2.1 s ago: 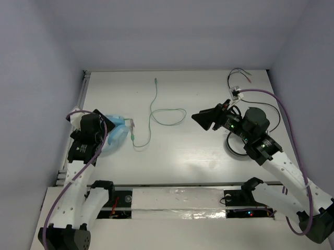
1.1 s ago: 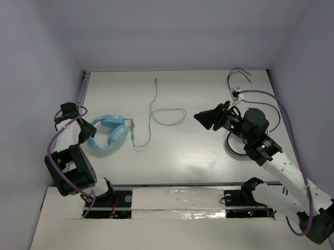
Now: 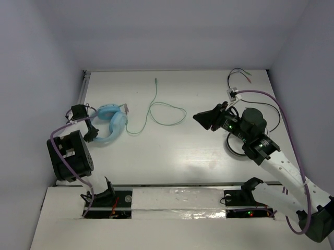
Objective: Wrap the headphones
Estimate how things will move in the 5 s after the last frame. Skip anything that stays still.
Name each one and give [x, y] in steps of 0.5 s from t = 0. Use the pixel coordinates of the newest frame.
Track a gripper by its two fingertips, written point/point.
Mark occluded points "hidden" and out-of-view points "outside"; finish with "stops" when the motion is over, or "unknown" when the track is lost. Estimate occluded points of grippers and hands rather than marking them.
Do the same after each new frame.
light blue headphones with green cable: [111, 123] [142, 98] [163, 88] [165, 76] [166, 67] [163, 65] [160, 69] [158, 80] [166, 108] [173, 134] [175, 138]
robot's left gripper: [93, 139]/[94, 138] [119, 104]/[119, 104] [140, 87]/[141, 87] [144, 74]/[144, 73] [146, 66]/[147, 66] [146, 63]/[146, 62] [147, 70]/[147, 70] [138, 94]/[139, 93] [141, 108]/[142, 108] [152, 131]/[153, 131] [153, 125]/[154, 125]
robot's right gripper: [193, 115]/[197, 114] [190, 116]/[190, 116] [182, 117]/[190, 110] [178, 120]/[185, 113] [172, 114]/[180, 108] [172, 109]/[174, 108] [175, 110]/[175, 110] [177, 132]/[177, 132] [180, 141]/[180, 141] [196, 141]/[196, 141] [199, 133]/[199, 133]

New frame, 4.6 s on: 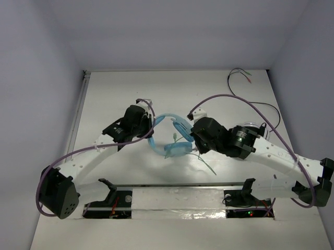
light blue headphones with green cable: [173, 135] [175, 138] [178, 143] [179, 145] [182, 133] [184, 112] [184, 97] [180, 105] [175, 117] [178, 119] [181, 121]
robot's left gripper: [152, 131]/[152, 131] [152, 125]/[153, 125] [161, 132]/[161, 133] [163, 128]/[164, 129] [167, 119]/[168, 120] [165, 98]/[166, 98] [163, 86]/[164, 86] [161, 92]/[161, 92] [151, 110]/[152, 110] [158, 108]/[158, 108] [163, 108]/[164, 108]
robot's right gripper: [197, 142]/[197, 142] [199, 131]/[199, 131] [201, 114]/[201, 114] [196, 116]/[196, 116] [191, 115]/[201, 112] [189, 118]/[201, 114] [183, 120]/[187, 118] [166, 124]/[173, 119] [177, 117]/[184, 110] [164, 117]/[167, 108] [156, 122]/[156, 118]

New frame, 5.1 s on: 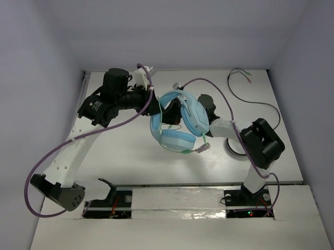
light blue headphones with green cable: [181, 121] [179, 127] [178, 126] [176, 112] [180, 119] [186, 130] [180, 137] [179, 131] [180, 114] [186, 106] [187, 102]
robot's left gripper: [163, 109]/[164, 109] [155, 124]/[155, 124] [159, 116]/[160, 117] [150, 95]/[151, 96] [157, 106]/[158, 106] [170, 117]/[171, 117] [158, 126]/[159, 127] [158, 120]/[159, 120] [150, 101]/[151, 102] [162, 95]/[163, 95] [171, 92]/[171, 92]
robot's right gripper: [155, 119]/[155, 118] [177, 83]/[177, 83] [178, 104]/[178, 104] [168, 121]/[170, 119] [164, 119]/[169, 114] [158, 116]/[159, 115] [179, 88]/[179, 88] [183, 106]/[183, 106] [174, 121]/[174, 120] [168, 124]/[169, 120] [169, 115]/[172, 112]

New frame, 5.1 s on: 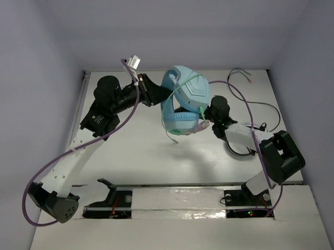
light blue headphones with green cable: [186, 100] [187, 111] [187, 122] [185, 115] [183, 126] [182, 136] [180, 139] [179, 140] [173, 126] [168, 112] [166, 97]
robot's left gripper: [172, 92]/[172, 92] [175, 101]/[175, 101] [175, 114]/[175, 115] [167, 105]/[168, 105] [164, 119]/[164, 119] [164, 126]/[165, 127] [161, 129]/[161, 129] [161, 132]/[162, 132] [149, 118]/[150, 118] [144, 105]/[144, 105] [143, 83]/[143, 83]
robot's right gripper: [170, 114]/[172, 112] [175, 101]/[179, 99] [189, 82]/[195, 81] [192, 102]/[198, 102] [197, 75]/[203, 75] [211, 72]/[217, 73] [231, 52]/[237, 53] [248, 46]/[255, 49] [236, 87]/[242, 89] [219, 106]/[224, 108] [187, 126]/[192, 127]

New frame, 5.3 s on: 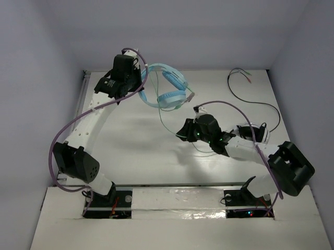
light blue headphones with green cable: [165, 86] [159, 102] [169, 122] [174, 136] [179, 140] [183, 136] [187, 125] [188, 118] [186, 114] [186, 110] [186, 107]
robot's left gripper: [141, 84]/[142, 84] [135, 99]/[136, 99] [148, 116]/[149, 116] [152, 126]/[153, 126] [160, 129]/[160, 129] [162, 125]/[163, 126] [168, 108]/[169, 109] [165, 101]/[166, 101] [165, 101]/[166, 101] [164, 92]/[165, 93] [164, 93]/[165, 93]
robot's right gripper: [177, 134]/[182, 133] [180, 134]/[185, 133] [178, 117]/[184, 116] [185, 108]/[192, 106] [183, 106]/[190, 104] [184, 106]/[190, 106] [176, 121]/[183, 118] [179, 122]/[185, 120] [196, 99]/[200, 100] [202, 117]/[206, 116] [189, 114]/[197, 109]

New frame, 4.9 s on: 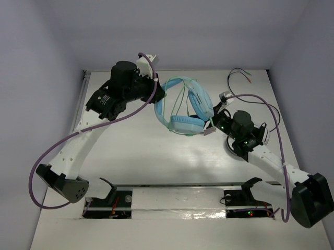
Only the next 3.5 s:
light blue headphones with green cable: [186, 106] [186, 108] [186, 106] [184, 108] [182, 115] [179, 118] stops
robot's left gripper: [164, 93]/[165, 93] [165, 94]/[166, 95] [167, 97]/[168, 98] [163, 107]/[164, 106] [163, 116]/[164, 115] [158, 121]/[159, 121] [150, 121]/[166, 117] [138, 116]/[155, 113]
robot's right gripper: [190, 116]/[199, 111] [188, 113]/[193, 111] [187, 120]/[187, 120] [190, 133]/[190, 133] [189, 140]/[189, 141] [190, 145]/[193, 147] [202, 127]/[212, 129] [229, 116]/[241, 116]

